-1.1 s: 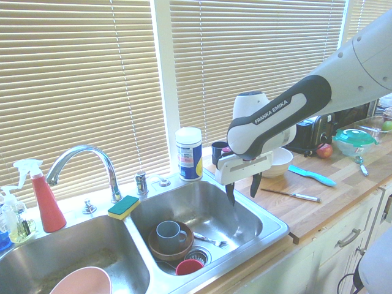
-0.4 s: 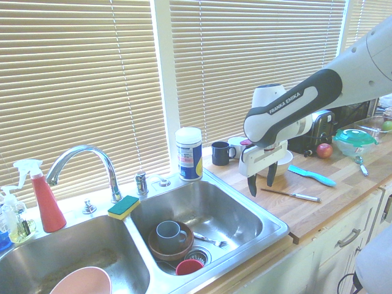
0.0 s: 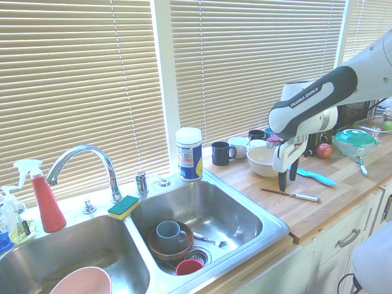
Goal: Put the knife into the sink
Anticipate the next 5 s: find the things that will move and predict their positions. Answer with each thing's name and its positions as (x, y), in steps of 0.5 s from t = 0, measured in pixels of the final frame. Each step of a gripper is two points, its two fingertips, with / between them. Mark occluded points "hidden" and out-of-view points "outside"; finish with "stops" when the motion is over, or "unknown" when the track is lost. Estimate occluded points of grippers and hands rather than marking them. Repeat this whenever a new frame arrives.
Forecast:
metal knife: (292, 195) (292, 195) (292, 195) (292, 195) (292, 195) (292, 195) (292, 195) (289, 193) (274, 188) (247, 185) (222, 198)
robot gripper: (282, 192)/(292, 181) (296, 194)/(303, 183) (300, 197)/(307, 187) (303, 201)/(309, 191) (305, 205)/(311, 196) (306, 203)/(310, 198) (307, 202)/(309, 198) (303, 201)/(305, 198) (286, 196)/(289, 193) (259, 197)/(264, 194) (233, 213)/(238, 210)

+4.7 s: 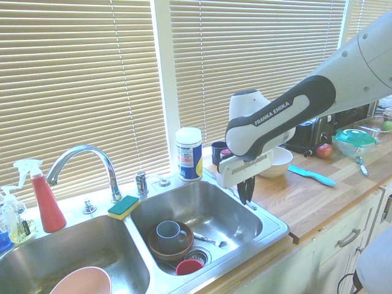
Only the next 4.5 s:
metal knife: (232, 190) (214, 205) (207, 210) (206, 215) (205, 220) (204, 227) (202, 235) (200, 236) (202, 244) (202, 244)
robot gripper: (244, 205)/(249, 202) (224, 220)/(229, 218) (215, 225)/(219, 223) (213, 230)/(218, 228) (212, 235)/(216, 233) (211, 242)/(215, 240) (208, 249)/(213, 247) (207, 250)/(212, 247) (205, 251)/(214, 248) (199, 242)/(216, 236)

